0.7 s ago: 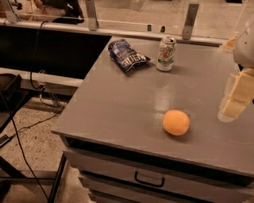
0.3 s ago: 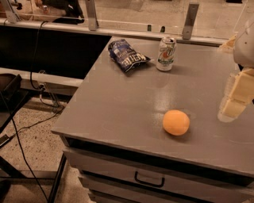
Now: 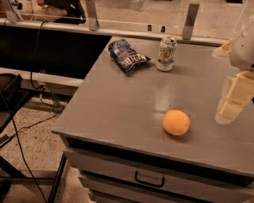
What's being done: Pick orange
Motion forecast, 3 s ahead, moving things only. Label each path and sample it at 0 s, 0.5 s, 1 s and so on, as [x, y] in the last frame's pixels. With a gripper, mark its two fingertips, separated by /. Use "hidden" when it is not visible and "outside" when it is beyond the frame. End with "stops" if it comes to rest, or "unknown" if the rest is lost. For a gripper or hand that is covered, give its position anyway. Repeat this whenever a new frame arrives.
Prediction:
orange: [176, 123] [176, 123] [176, 125] [175, 130] [180, 124] [187, 114] [194, 103]
robot gripper: [222, 120]/[214, 54] [206, 136]/[195, 73] [193, 144]/[184, 93] [181, 148]/[176, 114] [180, 142]/[178, 114] [186, 130]/[184, 105] [191, 119]/[190, 96]

